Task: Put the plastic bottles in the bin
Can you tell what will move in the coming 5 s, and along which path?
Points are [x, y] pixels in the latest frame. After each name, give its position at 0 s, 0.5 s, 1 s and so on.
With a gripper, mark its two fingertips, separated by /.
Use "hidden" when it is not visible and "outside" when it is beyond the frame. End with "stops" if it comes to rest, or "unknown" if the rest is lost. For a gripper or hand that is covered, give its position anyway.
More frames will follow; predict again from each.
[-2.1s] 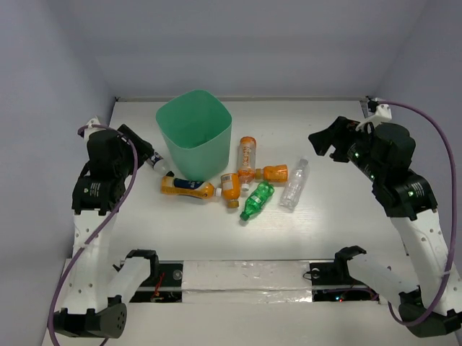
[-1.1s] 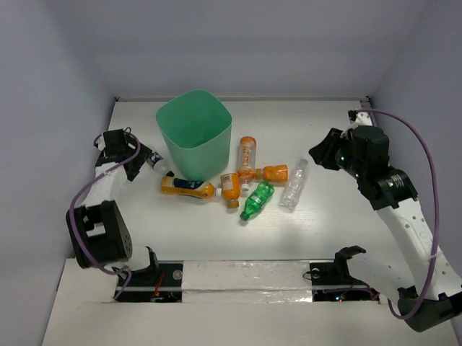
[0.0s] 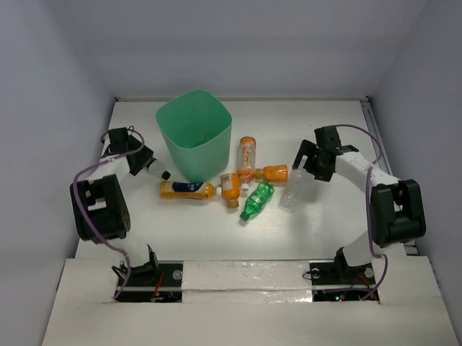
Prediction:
small clear bottle with black cap: [153, 165] [150, 129] [169, 89] [204, 126] [201, 139] hidden hidden hidden hidden hidden hidden
clear bottle with blue-white cap: [295, 184] [300, 177] [304, 151] [256, 100] [195, 114] [183, 135] [189, 141] stops
orange bottle with navy label: [189, 190] [189, 190] [189, 189] [189, 189] [189, 189] [189, 191] [189, 190] [188, 192] [190, 201] [176, 136] [190, 129]
green soda bottle: [257, 200] [257, 200] [257, 200] [257, 200] [257, 200] [257, 200] [257, 200] [256, 200] [259, 197] [278, 206] [261, 148]
robot's left gripper: [142, 165]/[150, 155] [120, 142]/[130, 130] [153, 71]/[166, 62] [153, 88]/[179, 75] [147, 171]/[164, 156] [172, 210]/[183, 188] [172, 205]/[180, 181] [172, 198]/[178, 181] [172, 202]/[178, 191] [159, 133]/[169, 126] [155, 88]/[177, 77]
robot's right gripper: [294, 168]/[315, 177] [298, 168]/[312, 175] [308, 133]/[322, 141] [251, 74]/[266, 80] [191, 83]/[216, 83] [251, 132]/[259, 131] [264, 183]/[285, 182] [260, 195]/[282, 197] [255, 189]/[276, 195] [271, 201]/[284, 205] [271, 154]/[285, 159]

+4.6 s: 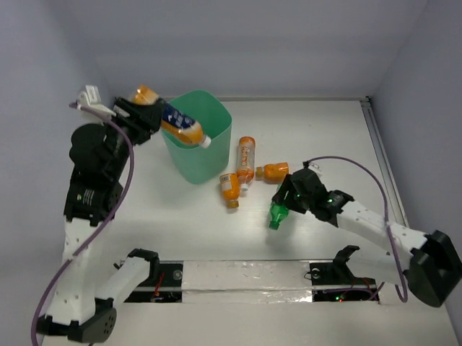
green plastic bin: [195, 135] [195, 135] [195, 135] [195, 134] [195, 132] [200, 129] [210, 131] [214, 132] stops
clear bottle with blue-white cap: [191, 143] [189, 145] [187, 145] [185, 145] [185, 144] [188, 142] [198, 139] [206, 133] [201, 135] stops
orange bottle with navy label: [170, 117] [195, 132] [206, 143] [204, 146] [204, 144] [204, 142] [212, 145] [219, 145] stops
green soda bottle: [280, 205] [256, 135] [224, 109] [209, 133] [212, 138] [217, 138] [223, 141] hidden hidden hidden hidden
robot's left gripper: [152, 111]/[163, 103] [156, 93]/[181, 81] [141, 107]/[162, 100] [218, 163]/[223, 163] [220, 178]/[242, 173] [227, 171]/[247, 166] [225, 200]/[242, 196] [219, 205]/[237, 200] [213, 194]/[232, 185] [217, 188]/[236, 179] [216, 189]/[235, 181]
robot's right gripper: [274, 198]/[287, 203] [263, 131]/[278, 135] [207, 79]/[230, 81] [265, 106]/[265, 106] [284, 170]/[288, 170] [267, 161]/[286, 160] [267, 156]/[283, 155] [272, 162]/[275, 162] [258, 164]/[274, 164] [249, 150]/[268, 154] [246, 155]/[264, 160]

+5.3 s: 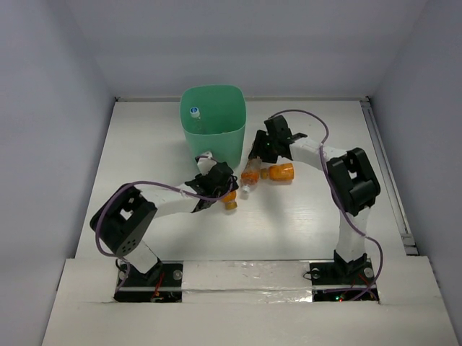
small orange bottle with barcode: [227, 192] [223, 180] [203, 88] [227, 122] [226, 125] stops
tall clear bottle with orange label: [253, 167] [264, 140] [267, 105] [234, 93] [217, 109] [222, 117] stops
small orange bottle: [279, 172] [279, 172] [279, 172] [279, 172] [279, 172] [279, 172] [280, 175] [278, 177] [225, 61] [210, 128] [209, 134]
robot's left gripper: [219, 187]/[233, 181] [215, 173]/[230, 167] [185, 79]/[205, 70] [177, 95]/[202, 85] [208, 129]/[223, 128] [282, 155]/[292, 164] [284, 166]/[298, 184] [285, 169]/[294, 179] [214, 48]/[232, 49] [205, 89]/[232, 86] [147, 92]/[178, 84]
robot's right gripper: [249, 157]/[260, 160] [261, 130]/[272, 133] [265, 94]/[276, 97] [233, 65]/[250, 67] [226, 79]/[245, 79] [340, 115]/[340, 115] [334, 133]/[352, 143] [325, 141]/[343, 149] [321, 142]/[339, 150] [315, 142]/[333, 149] [320, 129]/[320, 129]

